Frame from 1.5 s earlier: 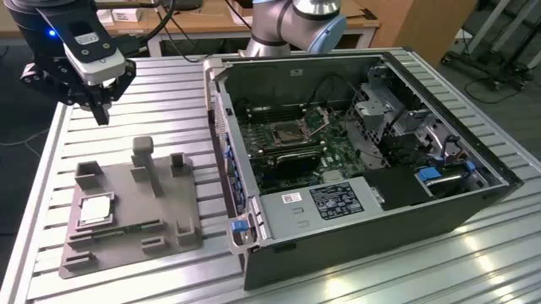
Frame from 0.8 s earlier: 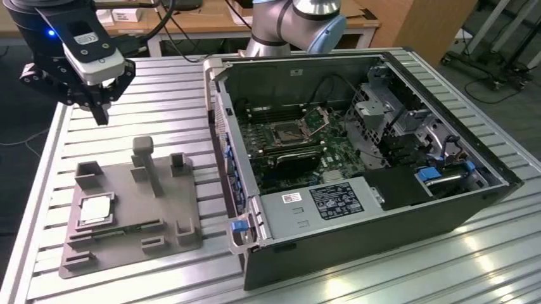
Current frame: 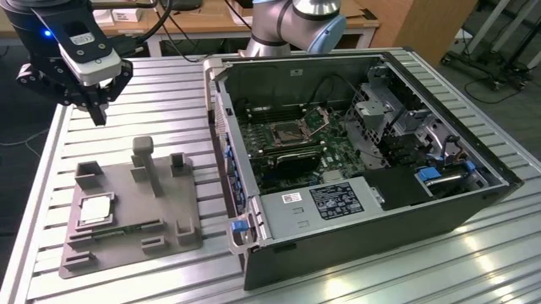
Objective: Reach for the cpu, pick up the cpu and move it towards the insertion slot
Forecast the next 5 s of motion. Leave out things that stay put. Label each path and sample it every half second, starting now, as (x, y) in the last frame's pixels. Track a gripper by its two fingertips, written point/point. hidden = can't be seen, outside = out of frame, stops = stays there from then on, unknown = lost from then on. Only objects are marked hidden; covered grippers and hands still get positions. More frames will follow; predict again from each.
gripper: (103, 118)/(103, 118) (103, 118)/(102, 118) (100, 119)/(100, 119) (96, 119)/(96, 119) (96, 120)/(96, 120) (99, 122)/(93, 122) (102, 123)/(90, 124) (105, 123)/(87, 124) (105, 123)/(87, 124) (108, 122)/(83, 125) (107, 123)/(78, 126)

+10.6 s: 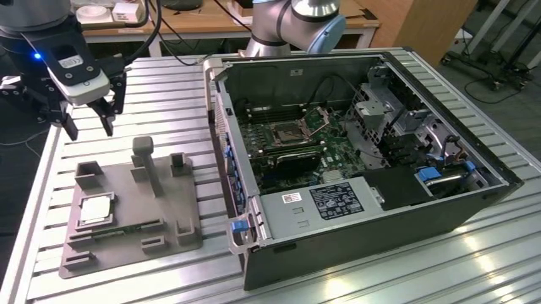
gripper: (110, 129)/(78, 133) (110, 130)/(77, 134) (105, 132)/(72, 135) (100, 134)/(67, 137) (96, 135)/(63, 139) (94, 137)/(61, 141) (92, 138)/(59, 142) (91, 139)/(58, 143) (91, 141)/(58, 145) (92, 147)/(59, 151) (93, 155)/(60, 160)

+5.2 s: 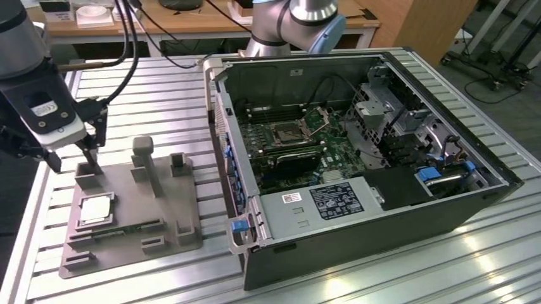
gripper: (94, 159)/(60, 164) (94, 169)/(61, 174) (95, 171)/(62, 176) (96, 174)/(62, 179) (99, 175)/(61, 181) (103, 174)/(55, 181) (103, 174)/(55, 181) (103, 174)/(55, 181) (103, 174)/(55, 181) (105, 173)/(53, 181) (107, 176)/(55, 184)

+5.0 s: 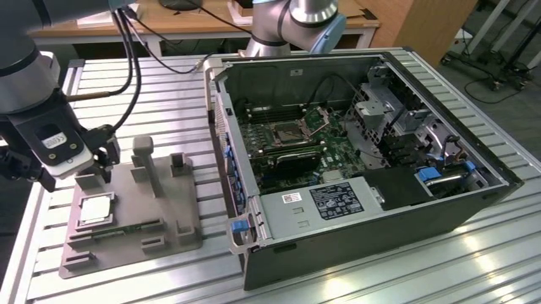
gripper: (107, 176)/(55, 184) (108, 180)/(57, 188) (109, 184)/(59, 192) (111, 187)/(62, 195) (109, 189)/(61, 197) (109, 189)/(62, 197) (111, 193)/(64, 200) (112, 196)/(66, 204) (114, 200)/(68, 207) stops

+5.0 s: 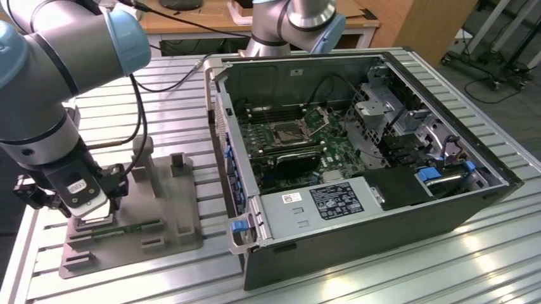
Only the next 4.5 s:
gripper: (115, 204)/(70, 211) (113, 205)/(73, 211) (113, 205)/(74, 211) (114, 205)/(74, 211) (113, 205)/(75, 211) (112, 206)/(77, 211) stops

